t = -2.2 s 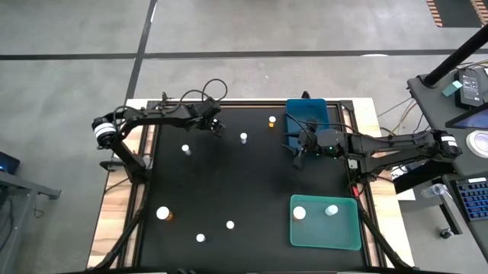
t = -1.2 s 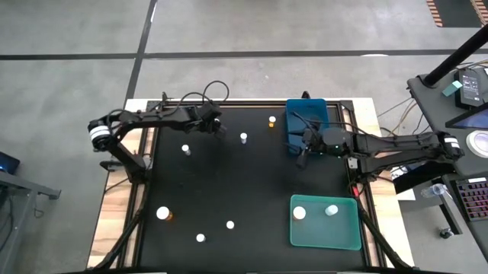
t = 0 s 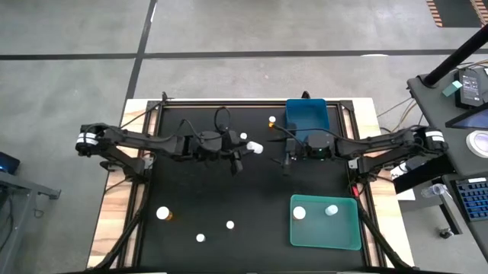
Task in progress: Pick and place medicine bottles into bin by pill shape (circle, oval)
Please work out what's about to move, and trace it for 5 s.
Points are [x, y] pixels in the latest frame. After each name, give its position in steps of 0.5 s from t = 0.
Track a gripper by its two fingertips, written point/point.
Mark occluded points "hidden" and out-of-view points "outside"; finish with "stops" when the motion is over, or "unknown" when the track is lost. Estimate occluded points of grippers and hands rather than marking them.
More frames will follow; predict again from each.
large white medicine bottle: [255, 148] [263, 148] [264, 148] [269, 135] [293, 124] [310, 118] [302, 118] [298, 116] stops
left gripper: [252, 152]/[254, 142] [260, 154]/[262, 143] [260, 155]/[262, 142] [249, 155]/[252, 141] [231, 153]/[236, 137] [214, 149]/[220, 133] [211, 147]/[214, 132] stops
right gripper: [270, 158]/[268, 141] [268, 157]/[268, 142] [266, 155]/[267, 145] [269, 141]/[274, 132] [292, 129]/[297, 122] [307, 120]/[314, 116] [299, 121]/[306, 116] [294, 119]/[303, 114] [291, 117]/[303, 110] [281, 129]/[291, 120] [270, 144]/[275, 134]

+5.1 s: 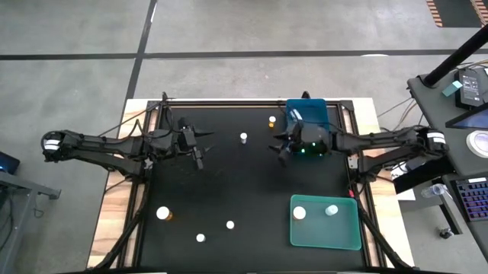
small white-capped medicine bottle: [243, 138] [243, 138] [243, 138] hidden [243, 138] [243, 138] [243, 138] [243, 138] [244, 140] [253, 154] [277, 182]
right gripper: [268, 147]/[272, 136] [255, 152]/[260, 142] [245, 156]/[249, 143] [242, 148]/[245, 136] [242, 145]/[243, 132] [242, 143]/[243, 133] [242, 142]/[243, 134] [242, 142]/[243, 135] [242, 144]/[244, 137] [253, 159]/[253, 151] [277, 187]/[275, 180]

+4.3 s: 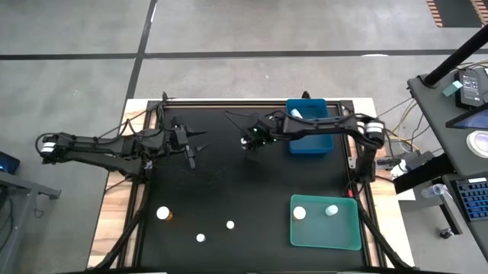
small white-capped medicine bottle: [244, 143] [268, 171] [292, 196] [317, 216] [321, 212] [318, 208] stops
left gripper: [209, 144]/[208, 131] [209, 144]/[209, 131] [209, 144]/[209, 131] [213, 143]/[211, 131] [215, 143]/[212, 131] [215, 143]/[212, 132] [216, 143]/[213, 132] [216, 143]/[213, 132] [217, 145]/[214, 133] [219, 149]/[218, 137] [222, 153]/[222, 140]
right gripper: [243, 148]/[244, 140] [267, 176]/[266, 168] [292, 200]/[290, 193] [316, 220]/[315, 212] [319, 217]/[319, 208] [316, 212]/[317, 203] [315, 213]/[316, 203] [315, 214]/[316, 201] [310, 212]/[310, 198] [297, 207]/[293, 194] [284, 202]/[277, 190]

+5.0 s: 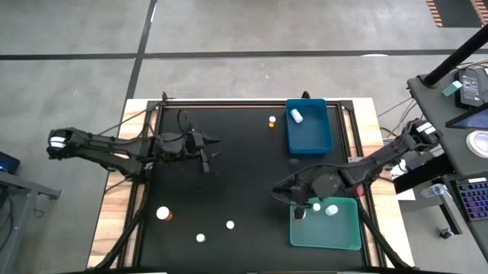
left gripper: [222, 153]/[222, 140] [216, 181]/[212, 174] [210, 209]/[203, 208] [204, 237]/[194, 241] [205, 236]/[195, 242] [205, 236]/[196, 242] [204, 237]/[200, 239] [203, 239]/[204, 236] [202, 241]/[207, 233] [209, 215]/[213, 207] [216, 189]/[219, 180]
right gripper: [284, 202]/[277, 190] [284, 191]/[276, 181] [284, 181]/[275, 173] [284, 170]/[274, 164] [284, 170]/[274, 164] [284, 170]/[274, 164] [284, 170]/[274, 164] [284, 170]/[274, 164] [284, 170]/[274, 164] [280, 175]/[272, 168] [275, 179]/[271, 173]

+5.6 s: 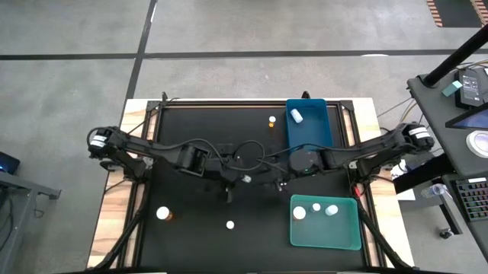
small white-capped medicine bottle: [245, 178] [248, 177] [250, 176] [252, 173] [255, 163] [263, 154] [266, 154] stops
left gripper: [243, 182]/[246, 174] [246, 181]/[249, 174] [248, 180]/[251, 172] [245, 180]/[248, 167] [234, 175]/[238, 160] [243, 176]/[249, 160] [259, 170]/[262, 154] [265, 166]/[265, 154] stops
right gripper: [253, 185]/[251, 173] [249, 185]/[246, 172] [251, 181]/[249, 172] [253, 178]/[252, 169] [256, 168]/[257, 159] [261, 159]/[264, 151] [263, 160]/[266, 152] stops

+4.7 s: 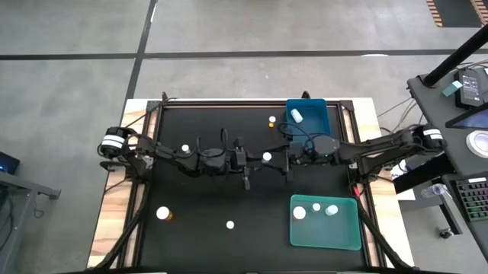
small white-capped medicine bottle: [267, 158] [266, 157] [265, 157] [265, 156] [268, 146] [272, 133] hidden hidden hidden hidden hidden
left gripper: [267, 163]/[266, 155] [266, 163]/[266, 155] [266, 163]/[265, 155] [263, 165]/[263, 154] [251, 167]/[255, 151] [238, 165]/[242, 148] [235, 162]/[236, 146] [232, 160]/[231, 145] stops
right gripper: [265, 164]/[264, 151] [264, 163]/[263, 151] [264, 162]/[263, 151] [263, 159]/[264, 151] [267, 150]/[269, 142] [275, 135]/[278, 127] [284, 128]/[286, 120] [294, 121]/[295, 113] stops

